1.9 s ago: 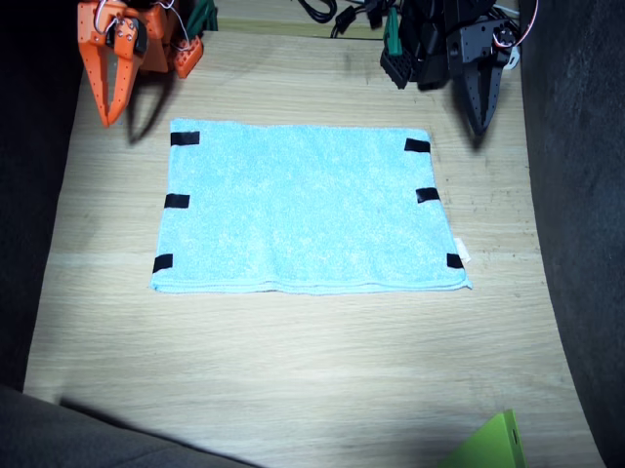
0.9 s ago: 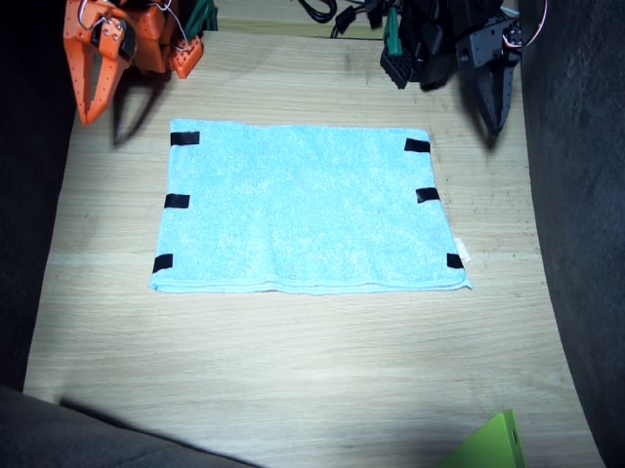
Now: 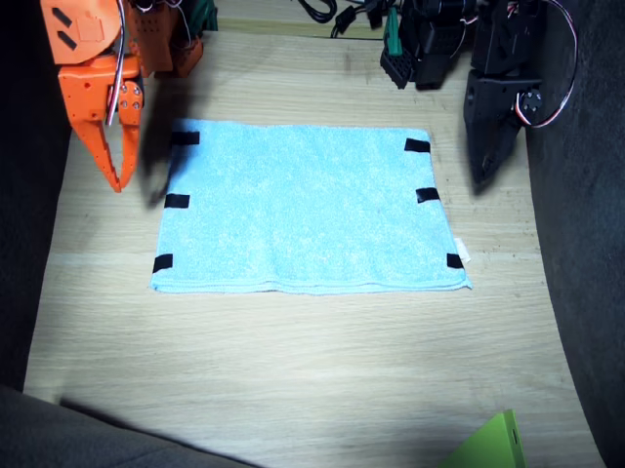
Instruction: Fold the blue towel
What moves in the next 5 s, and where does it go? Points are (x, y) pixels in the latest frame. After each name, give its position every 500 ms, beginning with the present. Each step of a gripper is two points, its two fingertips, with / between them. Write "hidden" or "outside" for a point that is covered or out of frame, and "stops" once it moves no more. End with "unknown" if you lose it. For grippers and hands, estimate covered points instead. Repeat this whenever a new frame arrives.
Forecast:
left gripper: (117, 191)/(122, 188) (136, 198)/(141, 195) (153, 201)/(159, 198) (157, 196)/(166, 192) (158, 194)/(173, 187) (159, 193)/(178, 183) (162, 192)/(180, 182) (165, 192)/(182, 181) (165, 192)/(183, 180) (166, 191)/(181, 181) (168, 188)/(177, 181)
right gripper: (478, 185)/(482, 182) (456, 183)/(461, 181) (438, 179)/(443, 179) (434, 173)/(443, 175) (430, 169)/(445, 173) (428, 169)/(445, 174) (425, 169)/(442, 175) (422, 170)/(439, 175) (419, 168)/(436, 174) (418, 168)/(434, 173) (417, 167)/(430, 171)

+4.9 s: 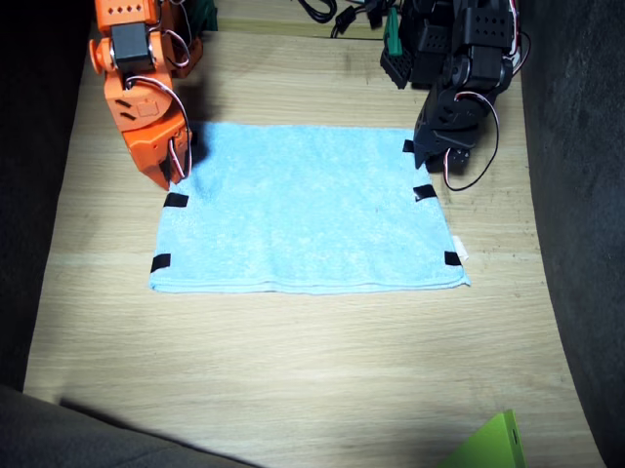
left gripper: (168, 189)/(177, 182) (167, 184)/(176, 178) (172, 178)/(180, 172) (187, 171)/(195, 164) (218, 171)/(225, 163) (245, 172)/(251, 163) (257, 176)/(263, 167) (270, 181)/(276, 171) (282, 186)/(288, 176) (286, 194)/(299, 175) (285, 191)/(304, 162)
right gripper: (417, 169)/(430, 172) (419, 163)/(432, 166) (417, 155)/(429, 159) (405, 148)/(418, 151) (388, 148)/(399, 152) (371, 148)/(381, 152) (356, 149)/(366, 153) (340, 149)/(352, 154) (327, 148)/(338, 154) (320, 153)/(338, 161) (318, 152)/(342, 165)

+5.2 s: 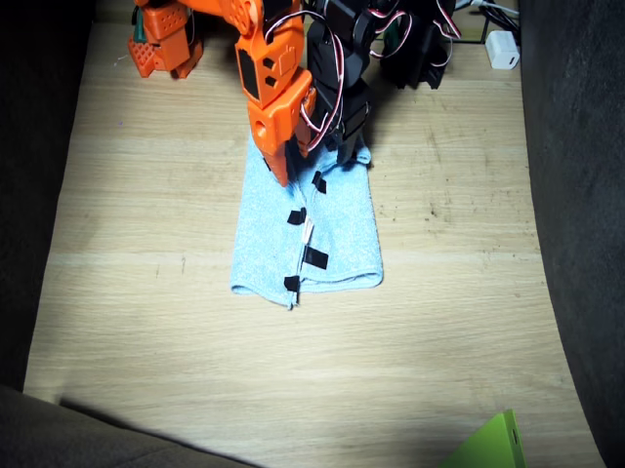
left gripper: (284, 186)/(305, 156) (243, 207)/(250, 195) (241, 200)/(245, 192) (249, 181)/(253, 174) (258, 170)/(263, 162) (286, 149)/(290, 142) (267, 146)/(270, 139) (234, 148)/(238, 142) (201, 150)/(206, 144) (156, 140)/(161, 136) (111, 131)/(116, 127)
right gripper: (317, 149)/(342, 164) (370, 172)/(380, 181) (374, 169)/(381, 175) (371, 158)/(378, 165) (365, 153)/(372, 160) (361, 150)/(369, 156) (348, 141)/(355, 146) (332, 130)/(338, 134) (316, 119)/(321, 123) (390, 130)/(395, 130) (463, 140)/(468, 138)

